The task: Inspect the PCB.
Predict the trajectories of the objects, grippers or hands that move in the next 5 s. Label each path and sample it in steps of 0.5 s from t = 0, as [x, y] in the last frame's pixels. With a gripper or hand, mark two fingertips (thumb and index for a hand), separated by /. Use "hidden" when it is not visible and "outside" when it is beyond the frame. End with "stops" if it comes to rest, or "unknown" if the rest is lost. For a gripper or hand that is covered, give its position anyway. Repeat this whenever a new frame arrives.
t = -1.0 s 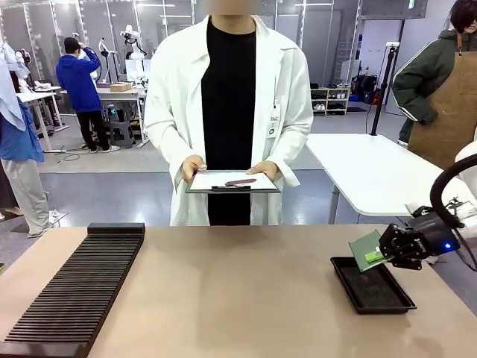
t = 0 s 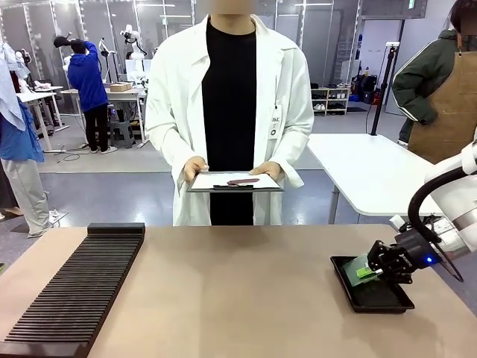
green circuit board: [363, 269] [367, 273] [370, 277] [371, 280] stops
black clipboard with paper: [234, 182] [236, 182] [238, 183] [240, 183] [241, 183] [241, 183] [239, 182] [227, 173] [225, 170] [236, 172] [257, 176]
dark red pen: [244, 181] [245, 182] [247, 182] [249, 183] [250, 183] [250, 183] [247, 180] [231, 168] [214, 151] [223, 151] [228, 154]
hand on the left: [206, 168]/[198, 183] [208, 169]/[199, 183] [209, 169]/[200, 183] [211, 170]/[202, 184] [212, 170]/[203, 184] [213, 170]/[203, 184] [215, 169]/[206, 182] [224, 164]/[218, 170] [217, 149]/[215, 156] [225, 148]/[226, 155] [230, 149]/[231, 157]
hand on the right: [250, 173]/[260, 182] [252, 173]/[262, 182] [253, 174]/[263, 183] [255, 174]/[265, 183] [256, 175]/[266, 183] [256, 175]/[266, 183] [256, 173]/[262, 182] [254, 164]/[243, 176] [256, 161]/[242, 175] [258, 165]/[245, 174] [273, 166]/[263, 178]
robot's right gripper: [363, 281]/[354, 270] [369, 283]/[352, 267] [381, 279]/[355, 258] [391, 272]/[362, 251] [392, 271]/[363, 250] [392, 271]/[362, 250] [392, 271]/[362, 250] [392, 271]/[362, 250] [396, 254]/[368, 228] [452, 261]/[438, 217] [462, 288]/[464, 241]

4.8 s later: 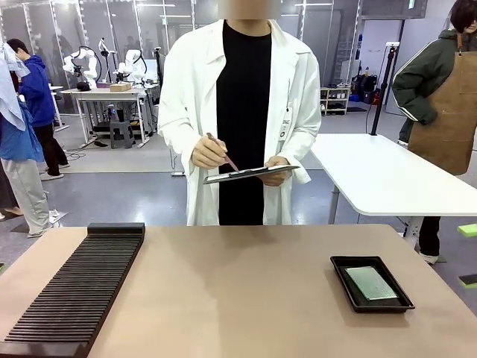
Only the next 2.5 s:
black clipboard with paper: [249, 174] [268, 179] [263, 174] [256, 175] [250, 176] [243, 177]
dark red pen: [222, 152] [238, 156] [175, 145] [196, 155] [217, 166] [238, 176]
hand on the left: [224, 148]/[224, 156] [238, 150]/[240, 158] [172, 140]/[176, 148] [196, 151]/[196, 157] [220, 162]/[217, 167] [244, 172]/[237, 177]
hand on the right: [266, 165]/[257, 176] [282, 167]/[271, 181] [272, 162]/[263, 177] [271, 163]/[263, 177] stops

